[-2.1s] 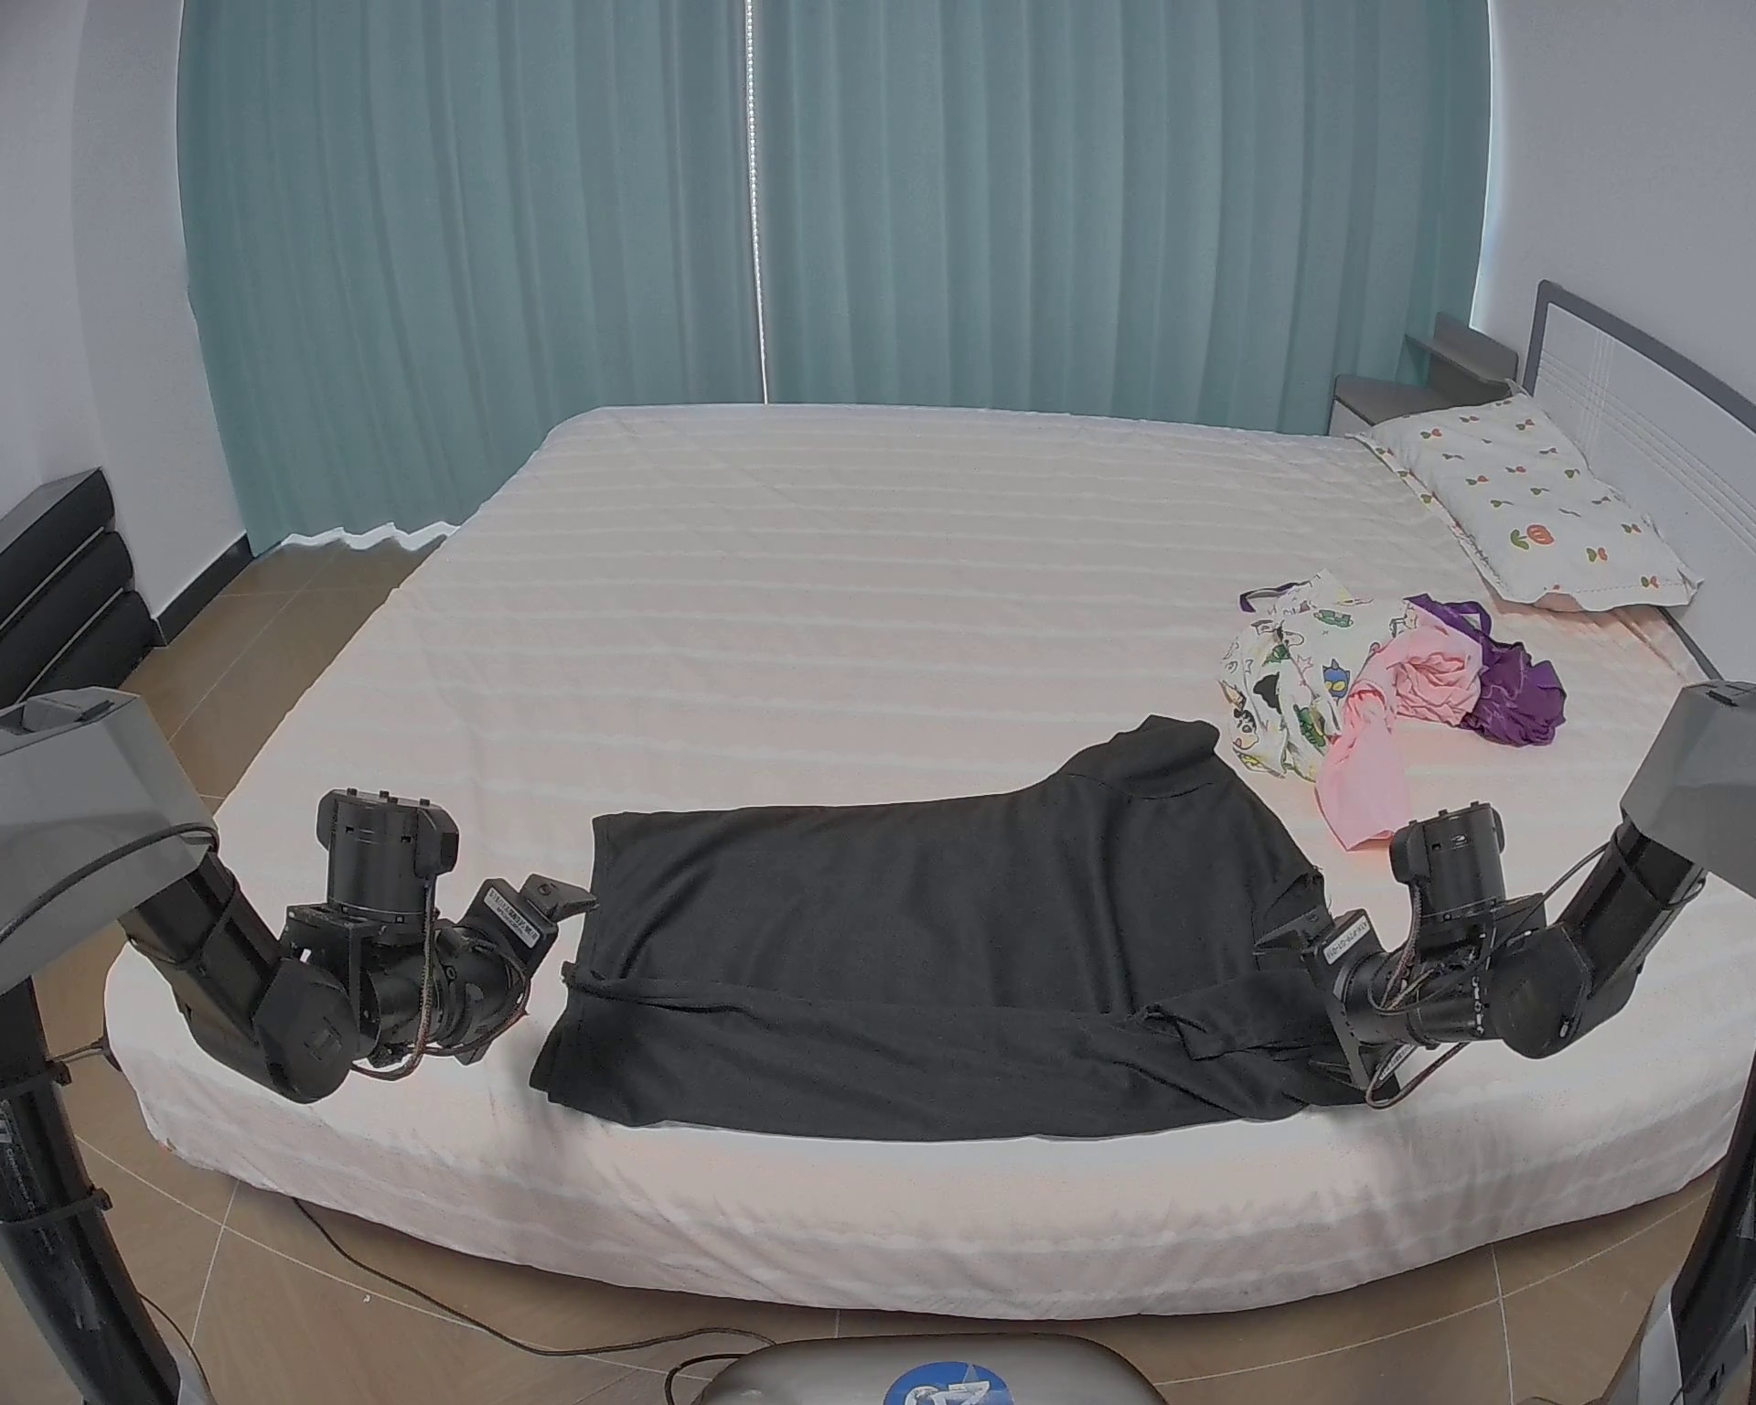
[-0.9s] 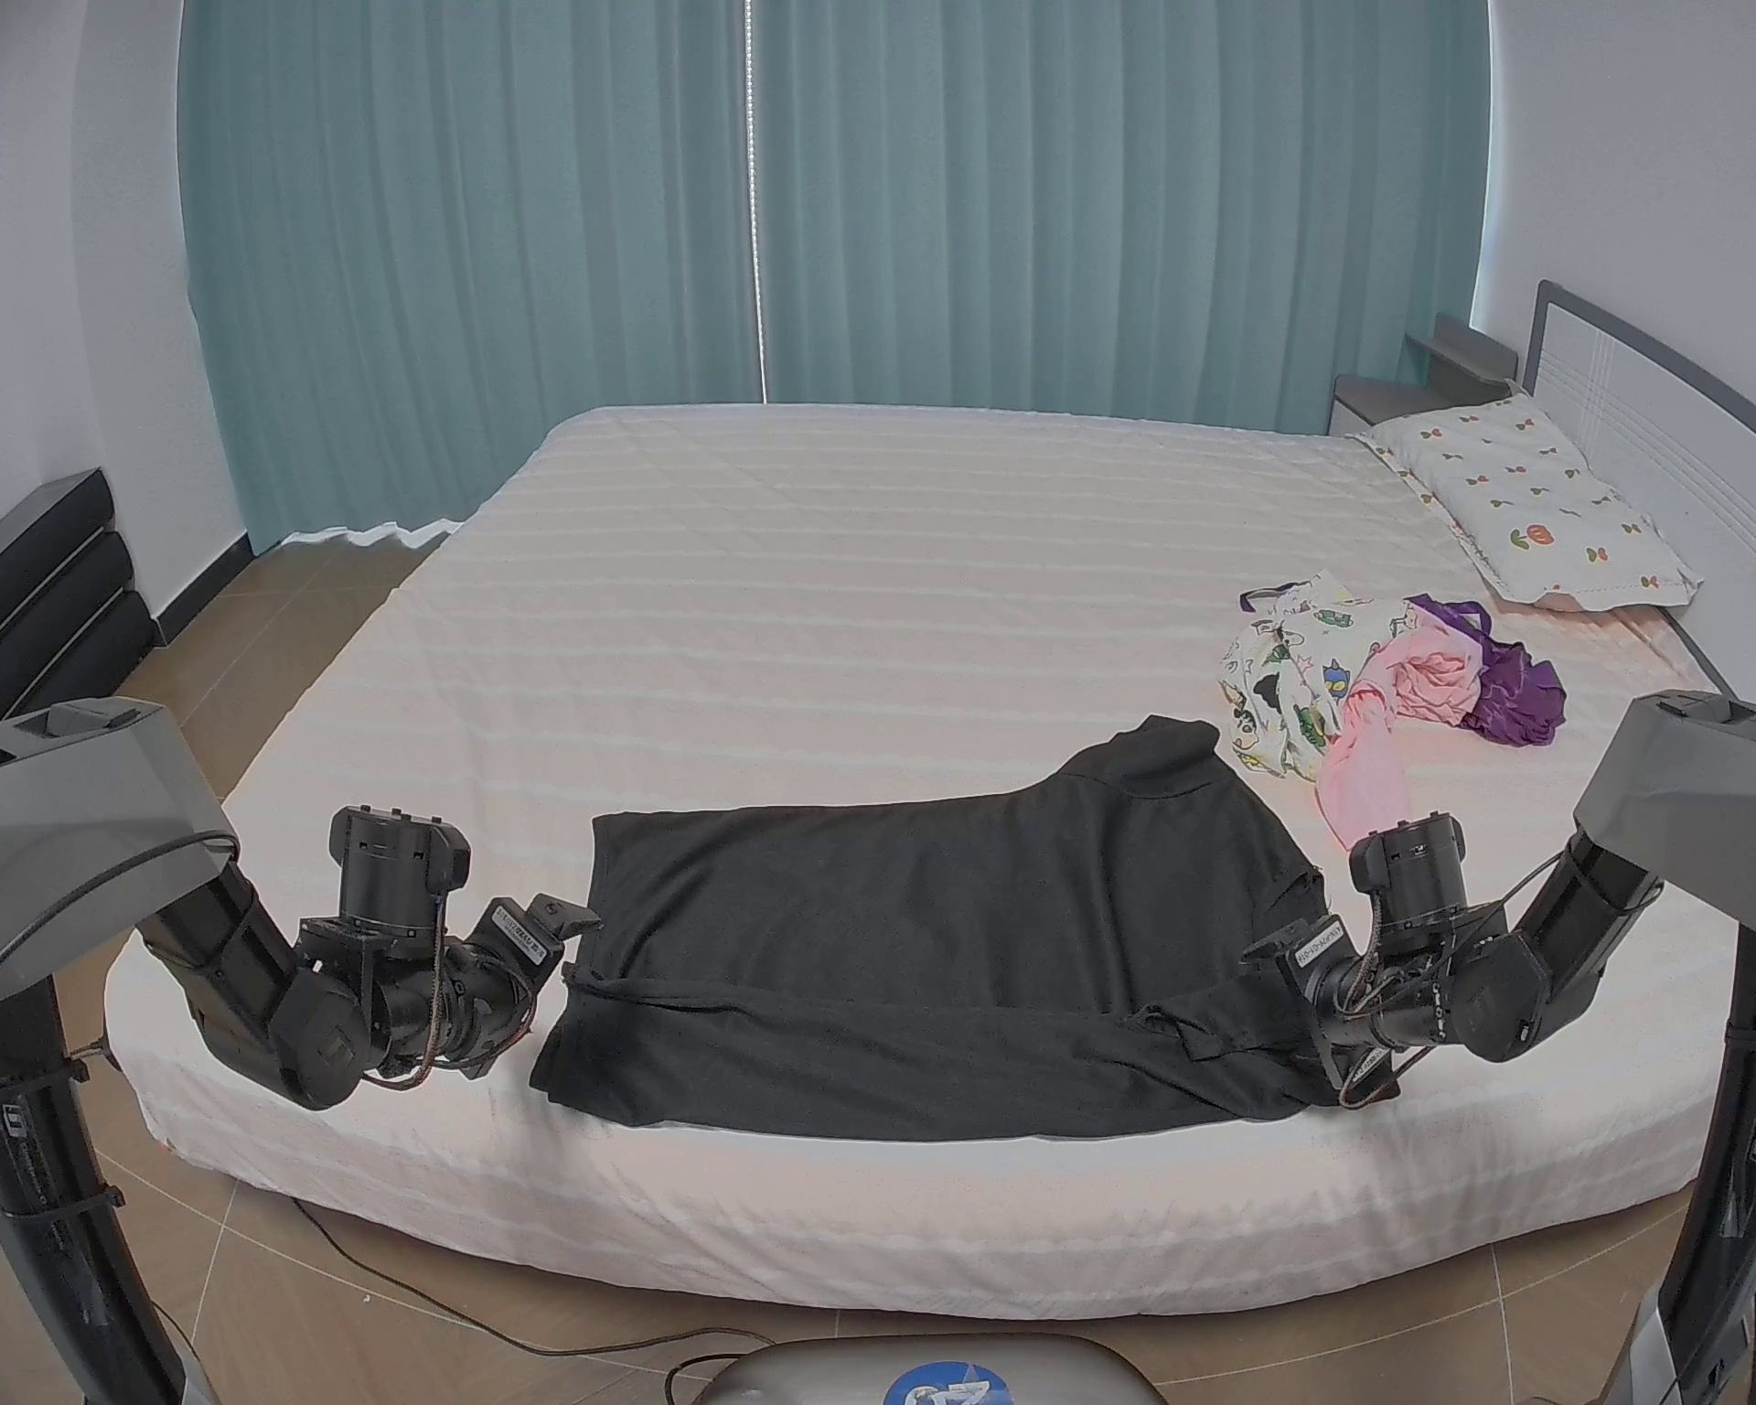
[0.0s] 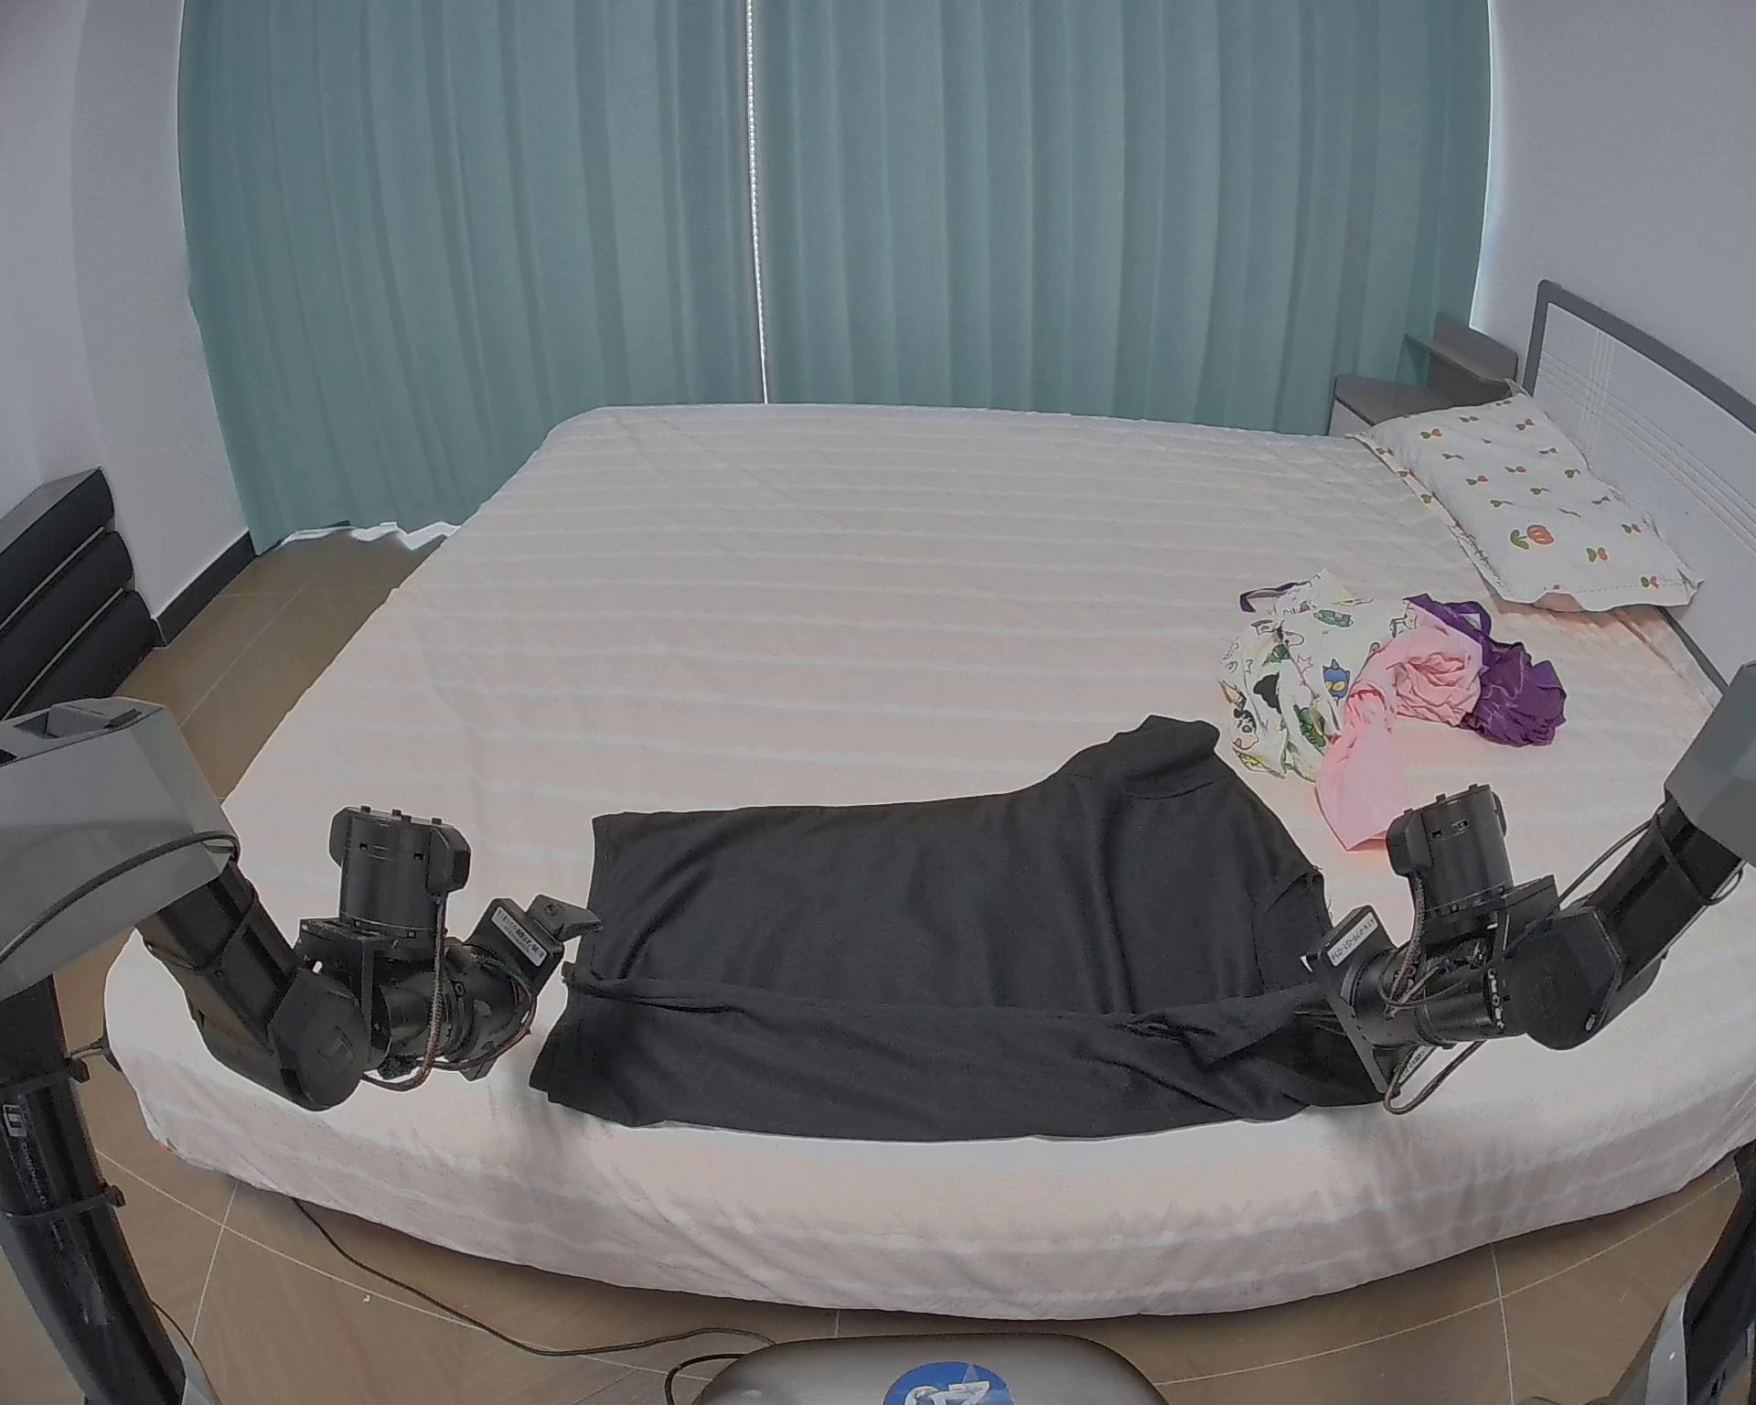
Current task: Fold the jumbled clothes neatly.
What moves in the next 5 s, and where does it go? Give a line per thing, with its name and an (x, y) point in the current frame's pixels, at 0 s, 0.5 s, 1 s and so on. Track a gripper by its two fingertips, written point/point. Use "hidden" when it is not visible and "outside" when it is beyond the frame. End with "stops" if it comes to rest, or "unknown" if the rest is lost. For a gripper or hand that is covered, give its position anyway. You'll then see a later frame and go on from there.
black T-shirt: (979, 958) (979, 958) (979, 958) (979, 958) (979, 974) (979, 993) (949, 999) (922, 1007) stops
robot's left gripper: (527, 1025)/(595, 924) (527, 1025)/(595, 924) (526, 1024)/(595, 924) (532, 1020)/(602, 919) (533, 1028)/(604, 928) (532, 1033)/(602, 933) (526, 1040)/(599, 943) (504, 1037)/(587, 951) (499, 1006)/(574, 918) (483, 987)/(550, 896) (463, 1012)/(560, 965)
robot's right gripper: (1306, 1000)/(1309, 1006) (1321, 1041)/(1327, 1049) (1279, 1016)/(1361, 1105) (1288, 987)/(1369, 1077) (1286, 989)/(1367, 1078) (1286, 988)/(1367, 1077) (1286, 988)/(1368, 1077) (1283, 985)/(1364, 1073) (1281, 989)/(1363, 1077) (1281, 975)/(1361, 1061) (1286, 973)/(1369, 1046)

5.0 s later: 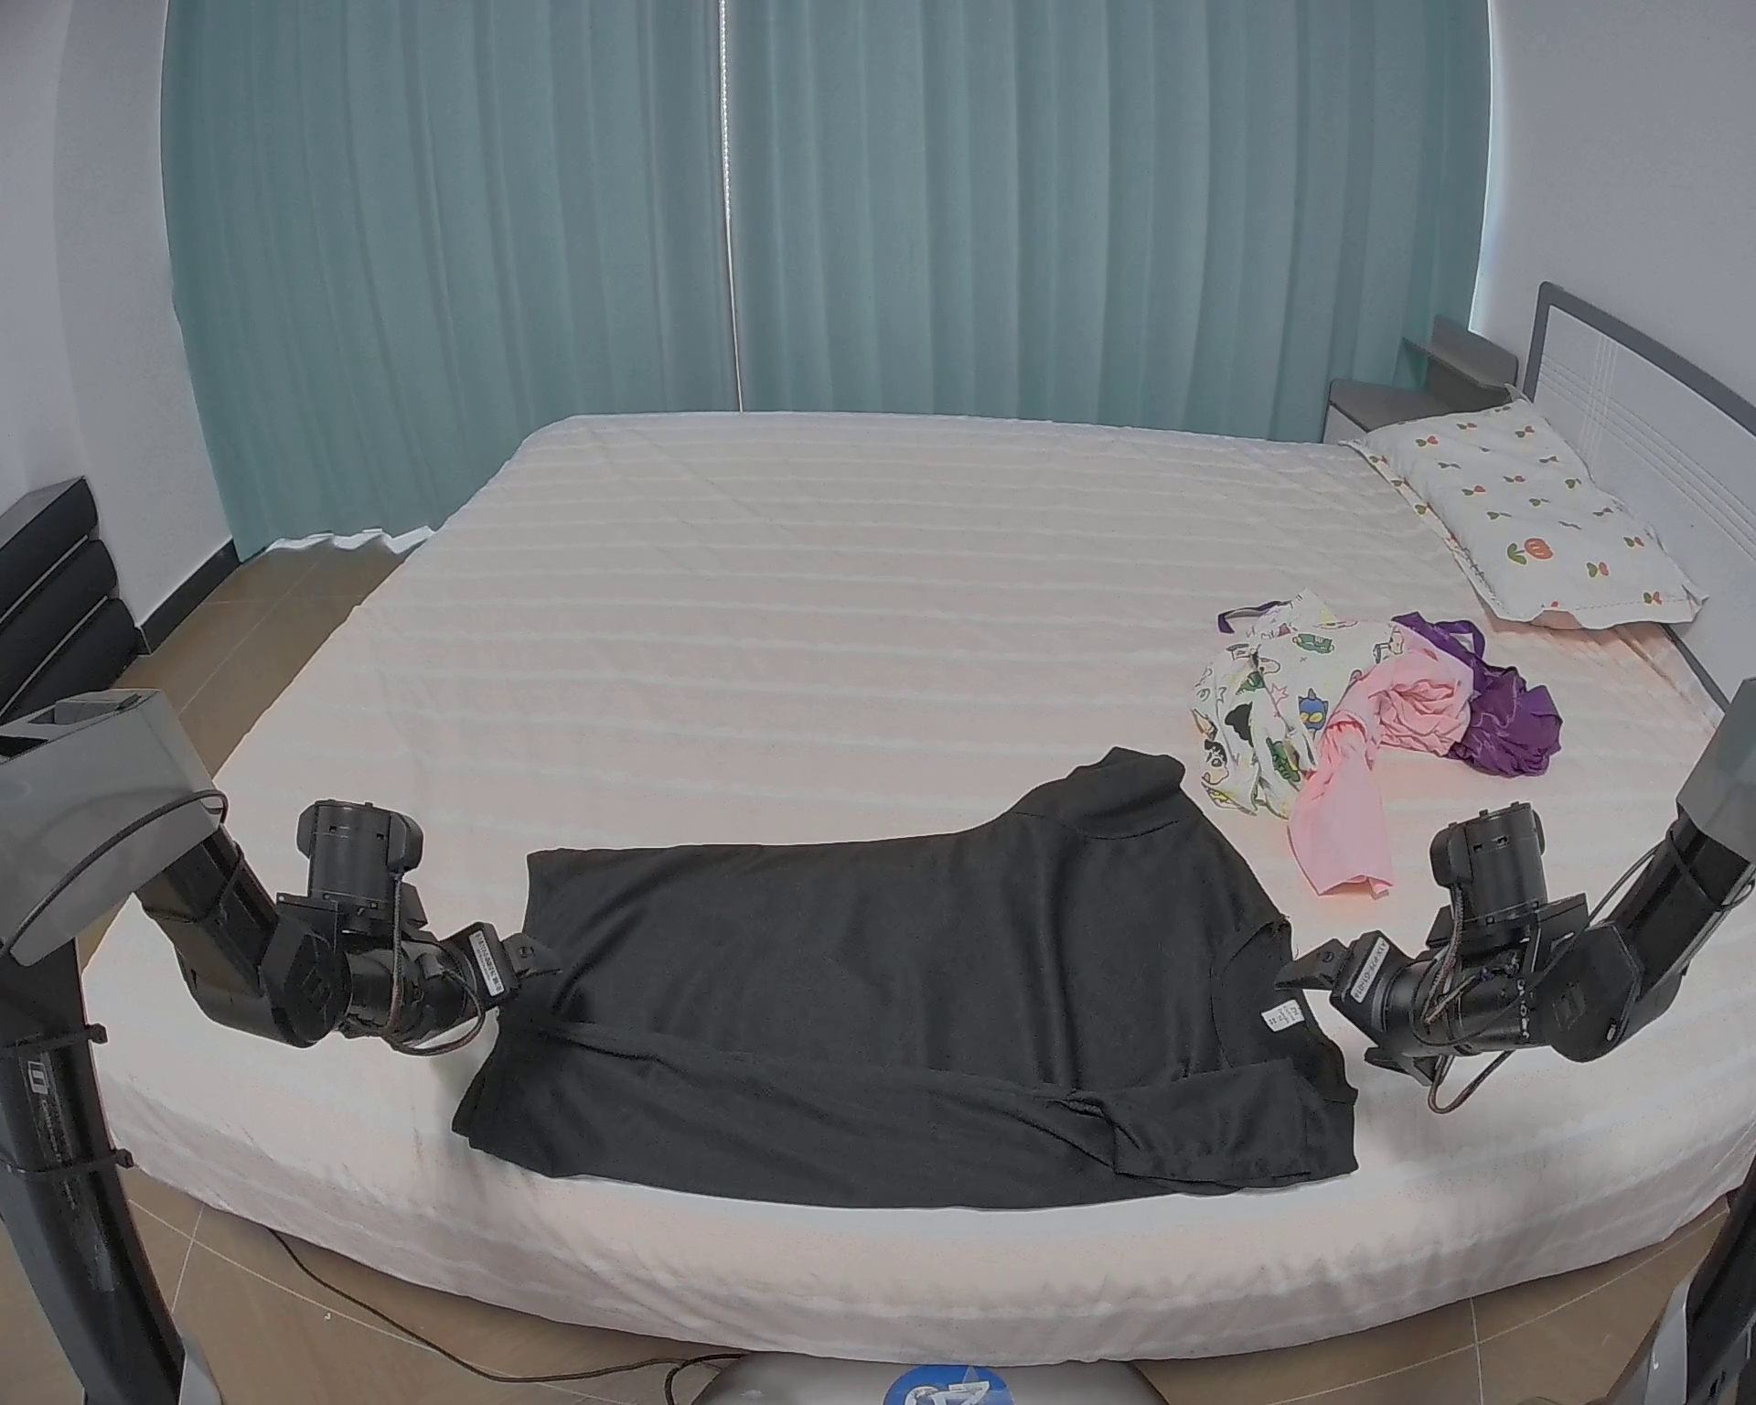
robot's left gripper: (463, 1012)/(560, 965) (501, 1024)/(576, 991) (524, 1014)/(529, 1011) (525, 1015)/(530, 1012) (523, 1013)/(529, 1010) (522, 1012)/(528, 1009) (514, 1009)/(519, 1005) (496, 1000)/(502, 997) (490, 994)/(494, 991) (497, 1013)/(514, 1001) (458, 1053)/(547, 988)
robot's right gripper: (1286, 973)/(1369, 1046) (1283, 977)/(1364, 1049) (1259, 981)/(1344, 1046) (1222, 1037)/(1313, 1055) (1228, 1070)/(1289, 1080) (1268, 1046)/(1273, 1048) (1283, 1009)/(1288, 1011) (1284, 1010)/(1289, 1012) (1284, 1002)/(1289, 1004) (1261, 1010)/(1287, 1020) (1252, 970)/(1324, 1015)

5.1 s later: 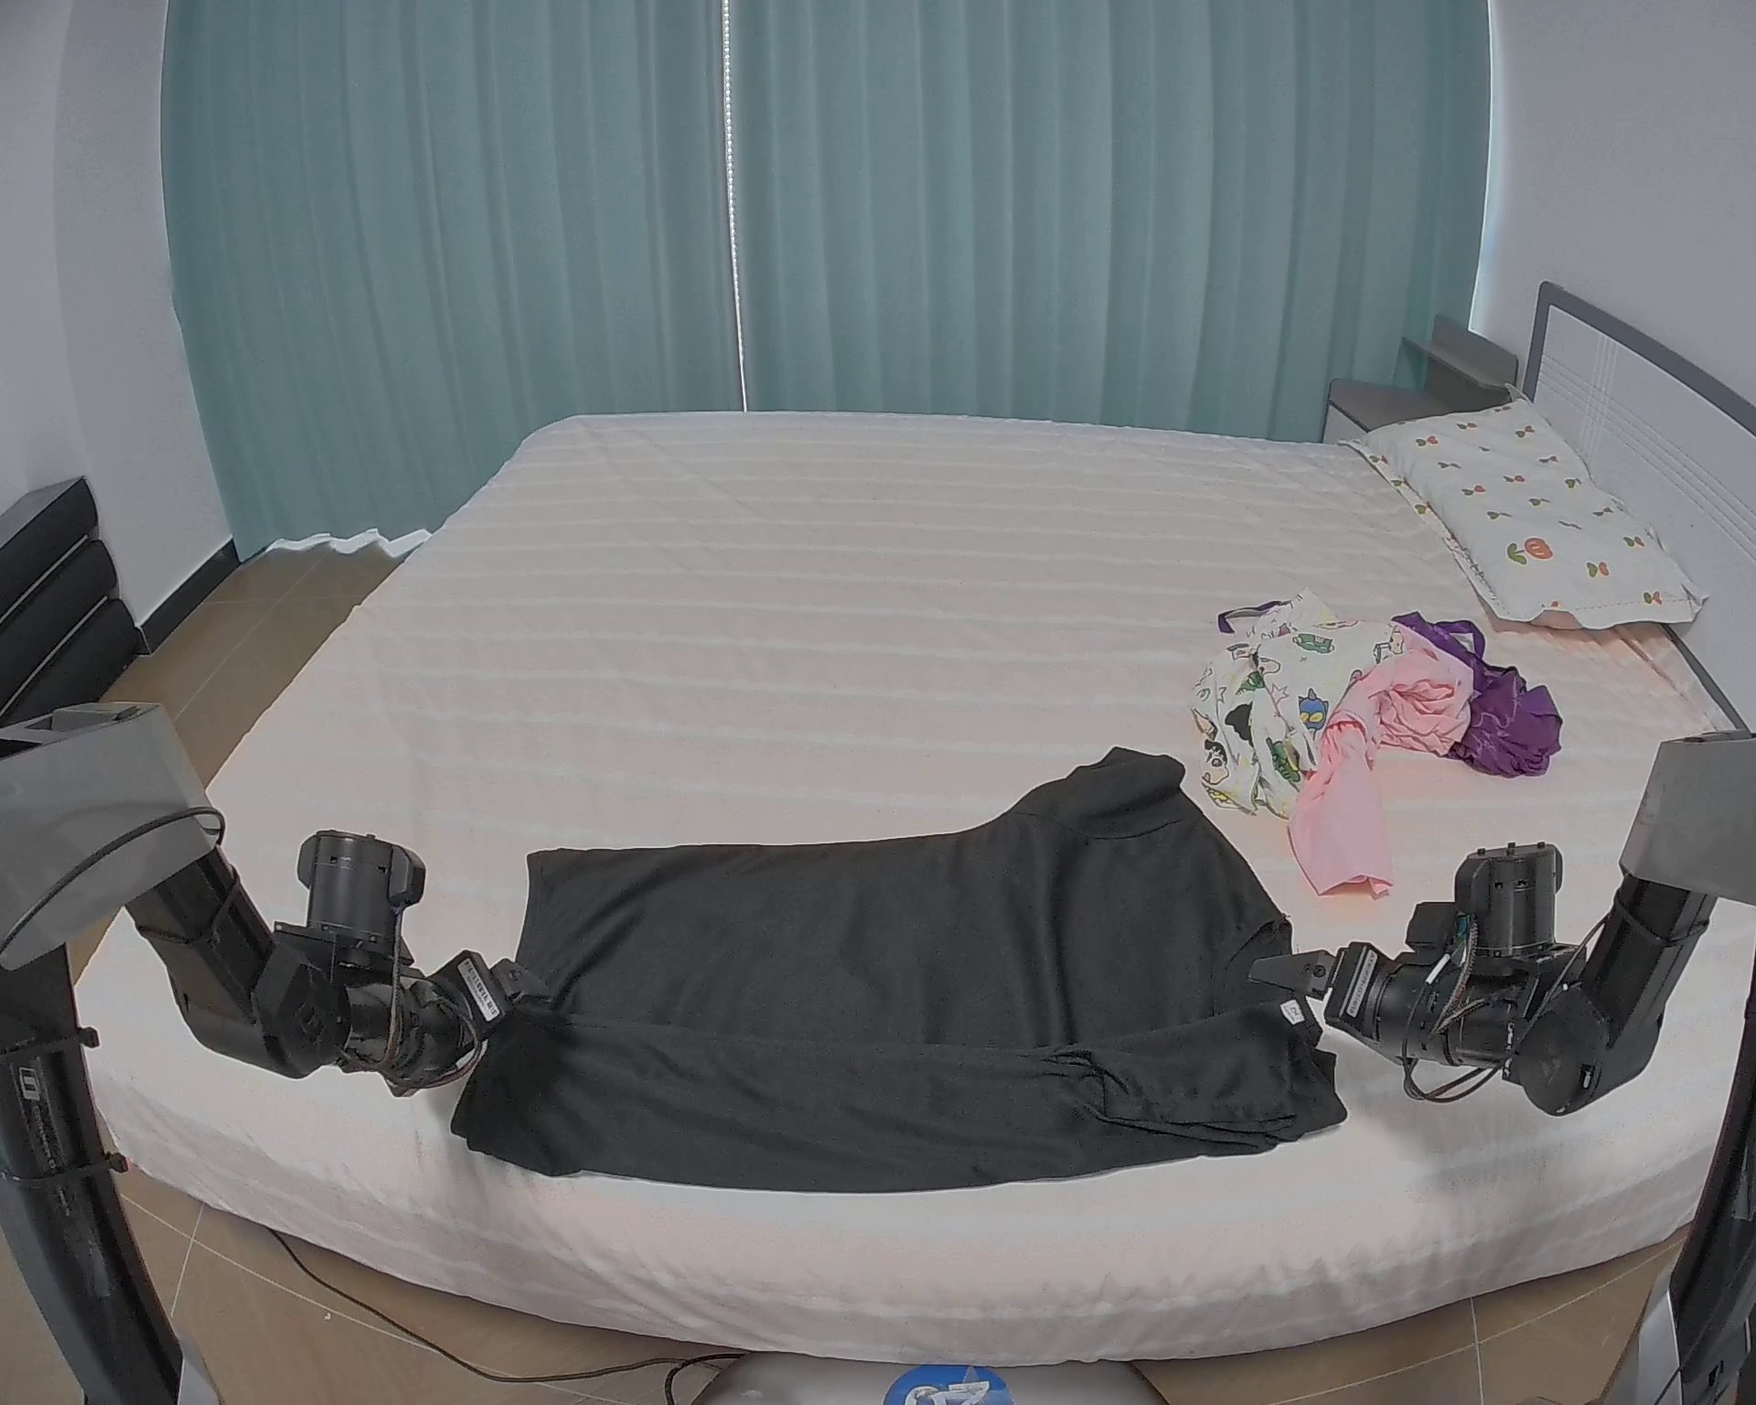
black T-shirt: (916, 996) (916, 991) (916, 958) (916, 958) (915, 958) (912, 958) (911, 958) (911, 963) (911, 971) stops
robot's left gripper: (457, 1064)/(546, 998) (457, 1094)/(545, 1028) (459, 1077)/(550, 1016) (503, 1080)/(518, 1071) (479, 1080)/(485, 1076) (480, 1082)/(486, 1078) (479, 1081)/(486, 1077) (469, 1078)/(475, 1073) (451, 1089)/(458, 1085) (448, 1097)/(456, 1093) (403, 1091)/(495, 1034)
robot's right gripper: (1262, 964)/(1334, 1011) (1291, 994)/(1364, 1042) (1289, 999)/(1363, 1046) (1288, 1006)/(1362, 1052) (1291, 1039)/(1366, 1096) (1252, 1038)/(1329, 1099) (1283, 1066)/(1290, 1071) (1318, 1065)/(1322, 1069) (1328, 1075)/(1332, 1078) (1318, 1065)/(1323, 1068) (1269, 1031)/(1342, 1089)

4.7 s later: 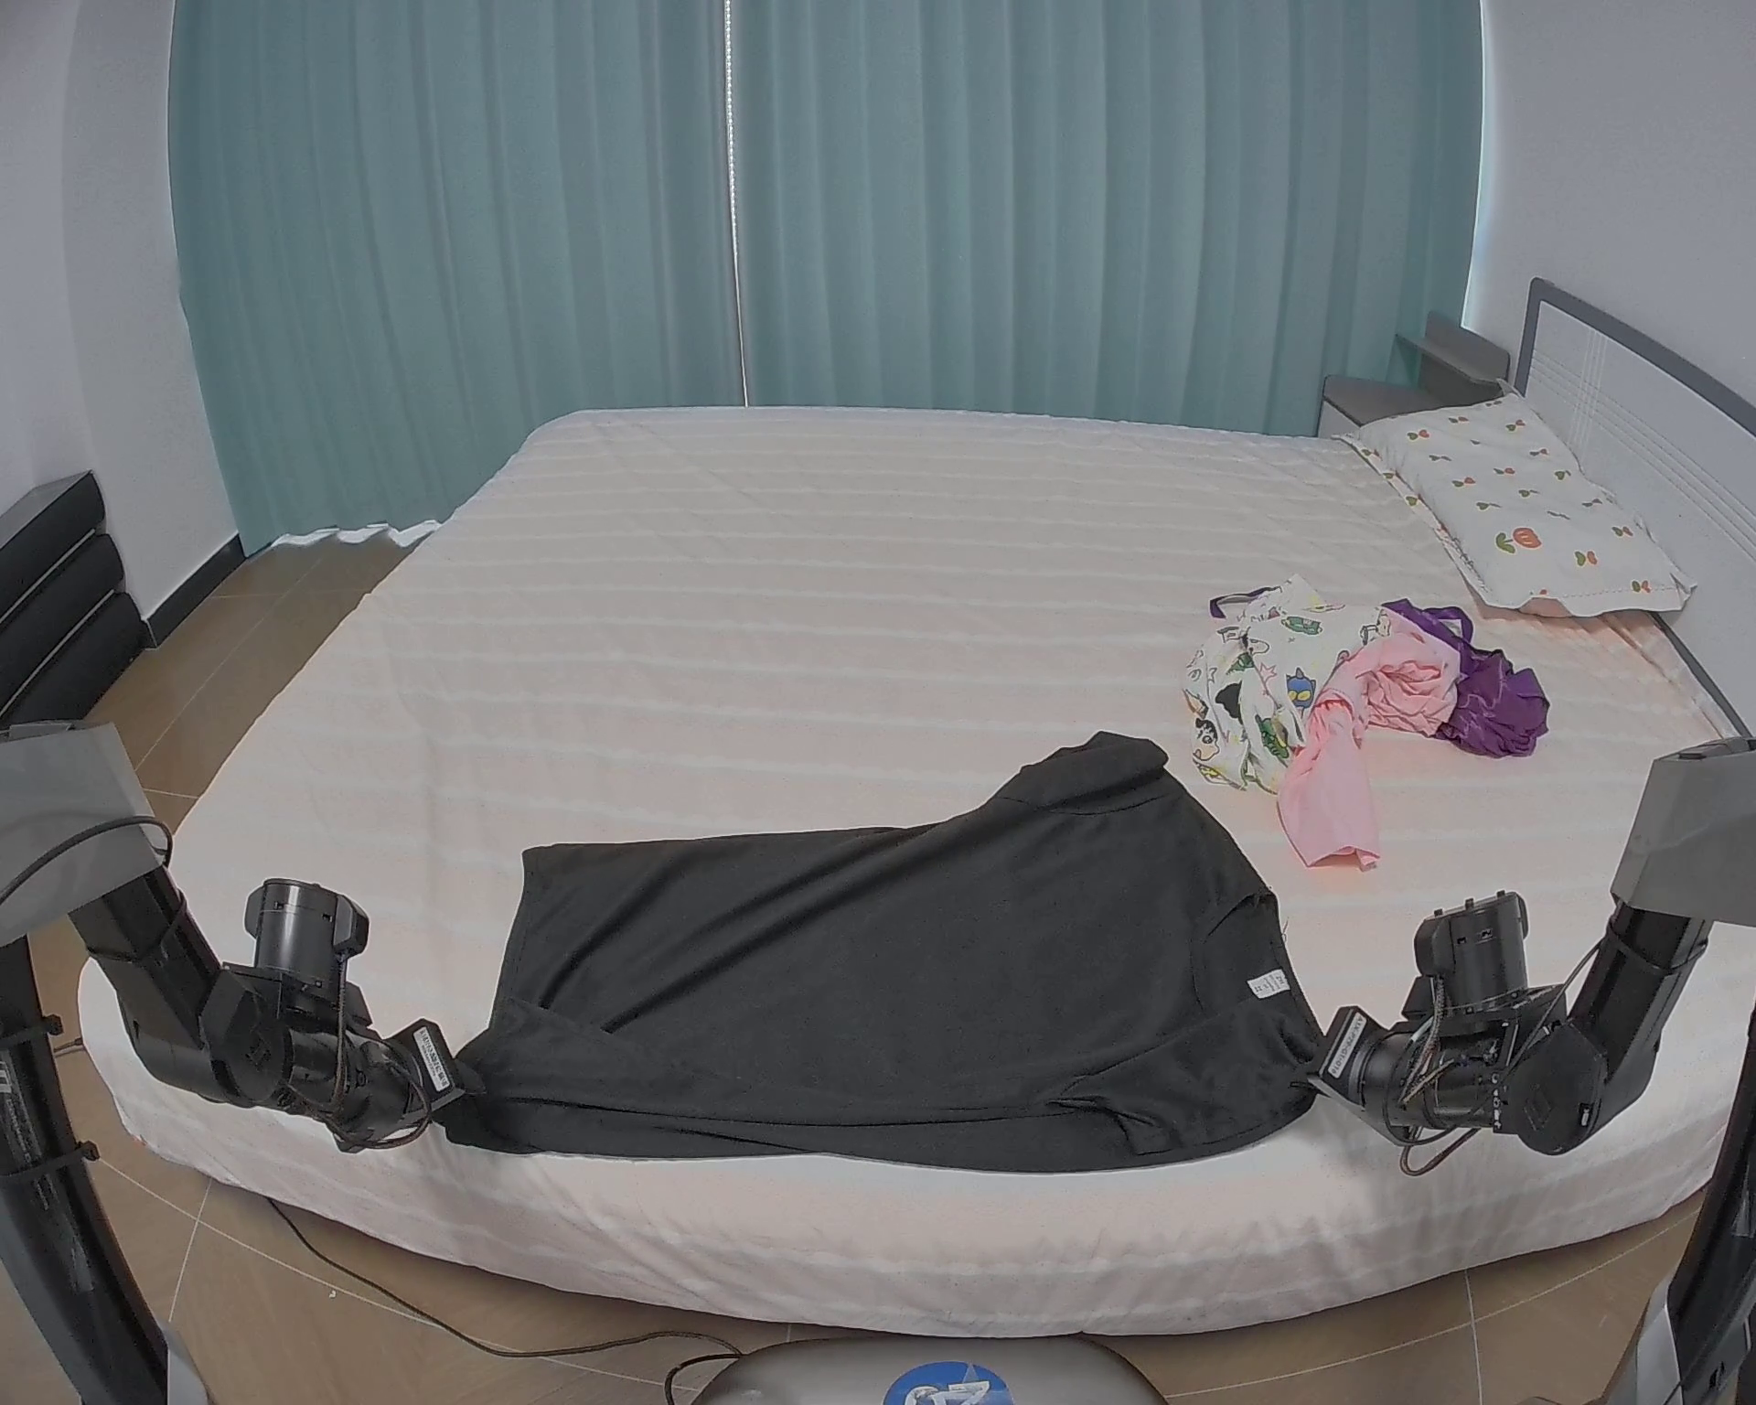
robot's left gripper: (426, 1116)/(485, 1083) (407, 1040)/(499, 981) (480, 997)/(579, 944) (509, 1026)/(593, 985) (528, 1006)/(533, 1003) (526, 1008)/(532, 1004) (525, 1006)/(531, 1002) (497, 983)/(503, 978) (493, 983)/(498, 978) (500, 1002)/(505, 997) (505, 1008)/(512, 1001)
robot's right gripper: (1298, 1071)/(1304, 1075) (1291, 1005)/(1367, 1072) (1297, 979)/(1371, 1048) (1291, 975)/(1367, 1042) (1242, 971)/(1330, 1015) (1190, 981)/(1277, 1010) (1233, 999)/(1238, 1001) (1246, 941)/(1250, 943) (1248, 926)/(1252, 928) stops

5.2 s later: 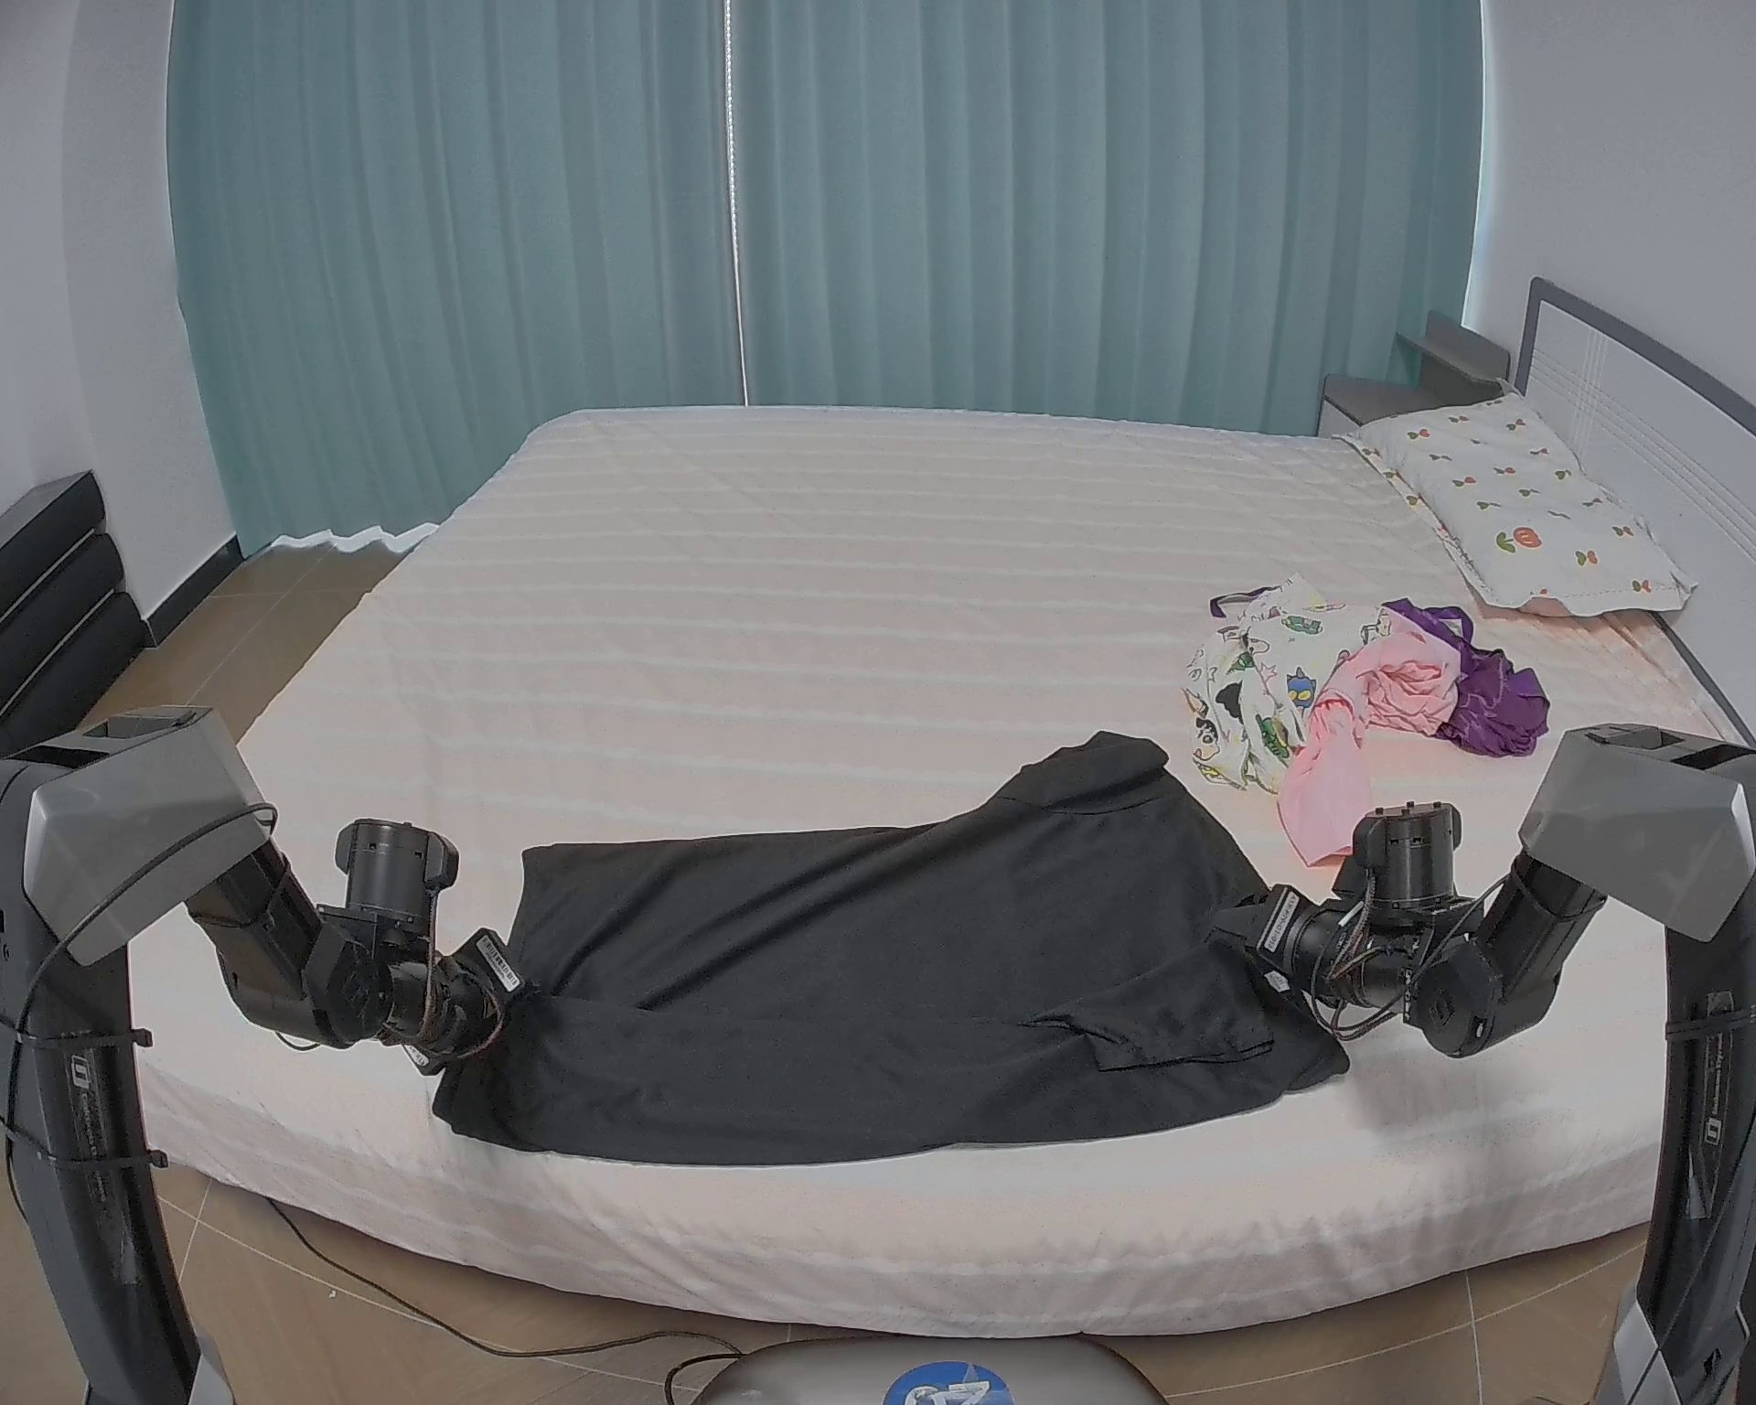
black T-shirt: (905, 974) (905, 974) (920, 975) (943, 985) (947, 1005) stops
robot's left gripper: (485, 1031)/(540, 981) (462, 1030)/(544, 957) (446, 1018)/(525, 941) (446, 1018)/(525, 941) (455, 1011)/(536, 934) (487, 908)/(567, 831) (532, 910)/(618, 848) (566, 898)/(604, 872) (560, 870)/(565, 867) stops
robot's right gripper: (1216, 911)/(1266, 947) (1239, 867)/(1309, 932) (1254, 860)/(1323, 927) (1249, 862)/(1319, 928) (1244, 865)/(1314, 930) (1238, 867)/(1309, 932) (1236, 873)/(1308, 937) (1232, 868)/(1304, 931) (1216, 814)/(1298, 863) (1180, 803)/(1266, 838) (1175, 798)/(1257, 833)

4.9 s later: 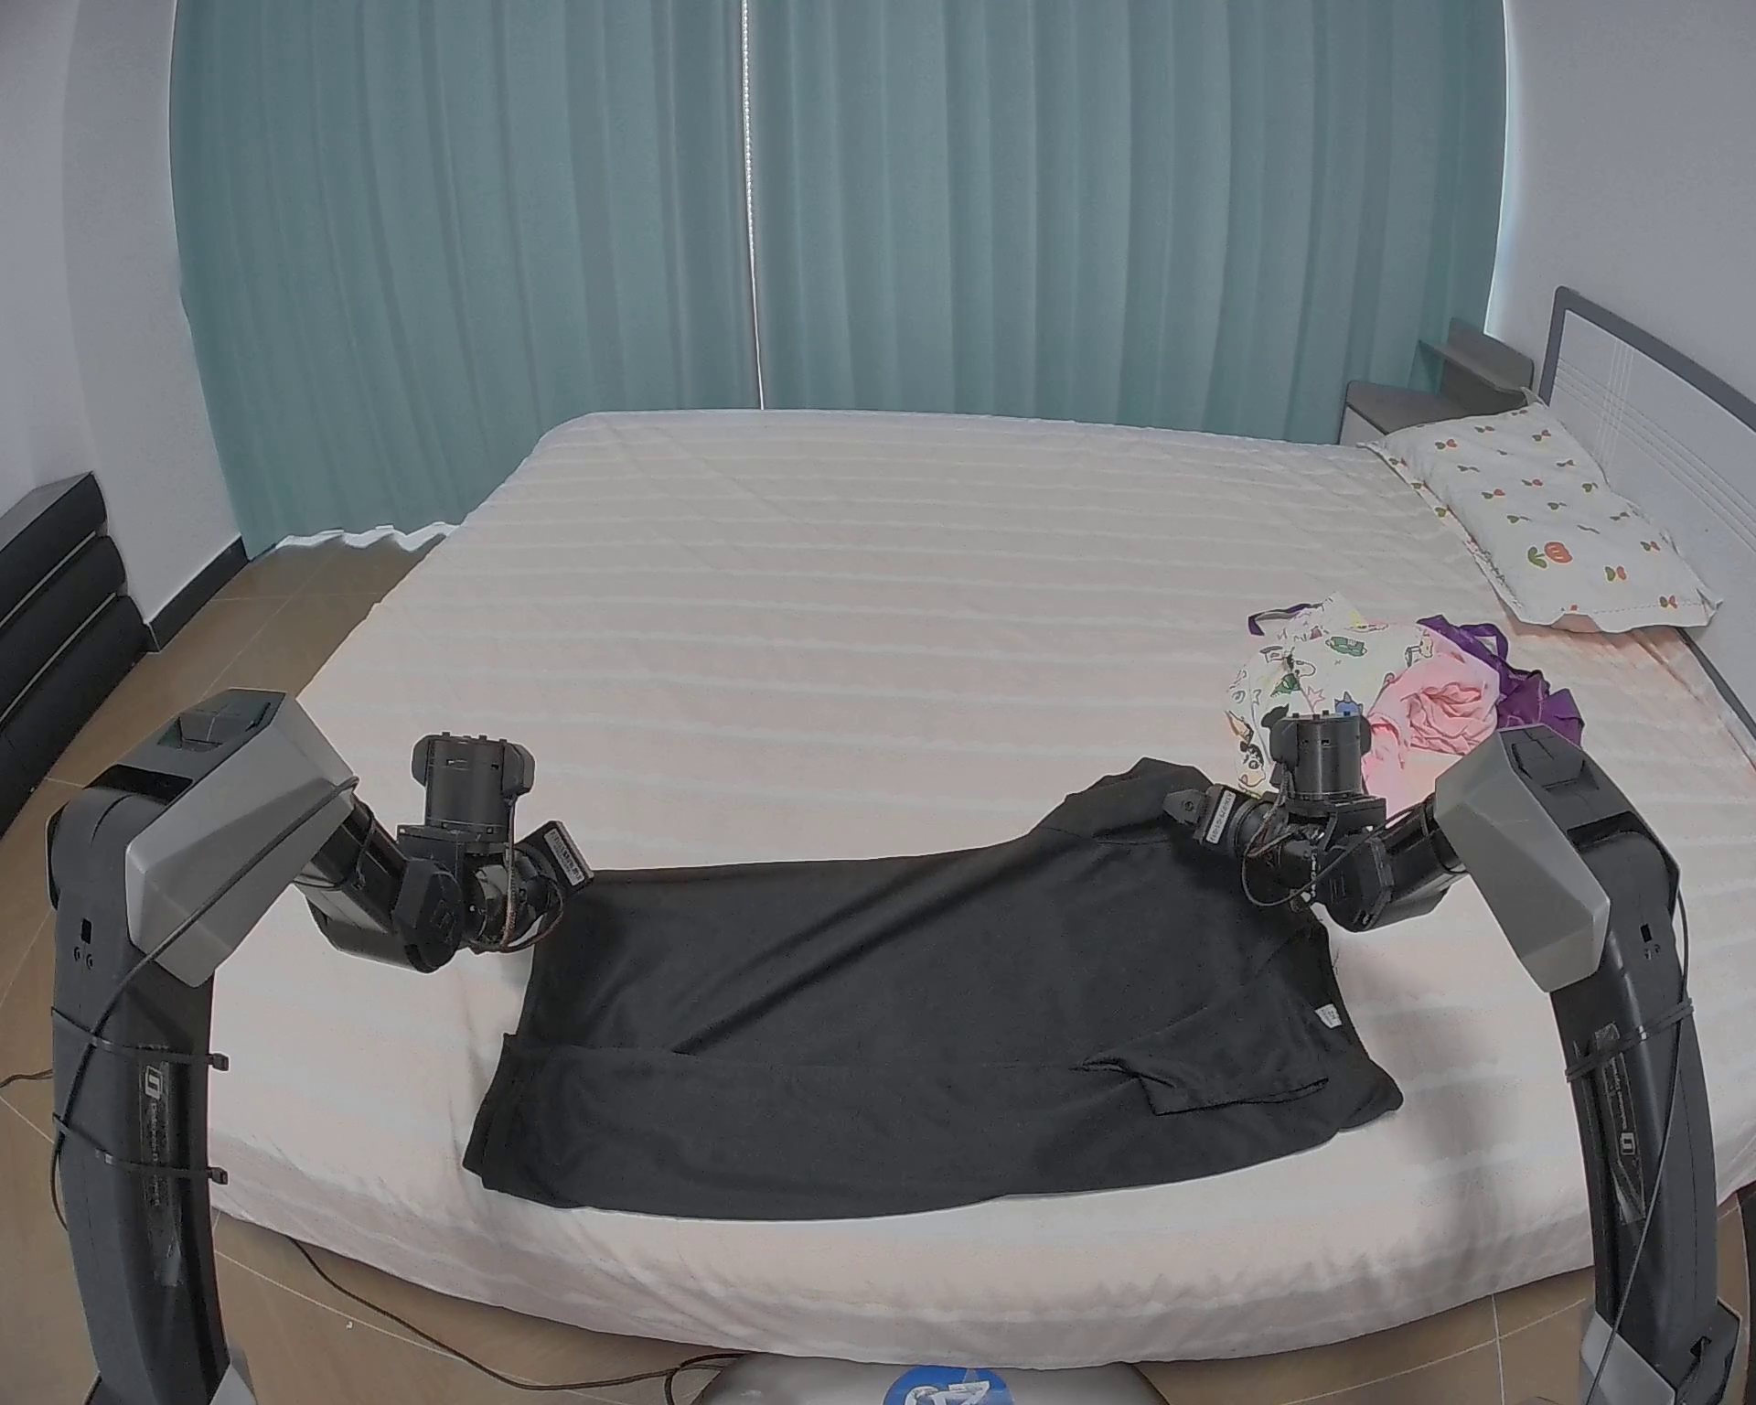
black T-shirt: (947, 1013) (947, 1013) (941, 1007) (934, 1002) (932, 1004) (930, 1010) (936, 1045) stops
robot's left gripper: (552, 880)/(557, 876) (551, 873)/(557, 870) (531, 841)/(536, 837) (510, 820)/(515, 817) (513, 829)/(518, 825) (496, 845)/(501, 842) (493, 948)/(499, 945) (498, 995)/(504, 992) (467, 1026)/(563, 975) (456, 987)/(528, 898) (471, 996)/(538, 901)
robot's right gripper: (1175, 798)/(1258, 834) (1221, 802)/(1226, 804) (1258, 803)/(1262, 805) (1266, 803)/(1270, 805) (1271, 806)/(1275, 808) (1290, 823)/(1294, 826) (1302, 913)/(1306, 915) (1306, 949)/(1310, 951) (1274, 921)/(1359, 957) (1243, 868)/(1327, 912) (1189, 867)/(1273, 910)

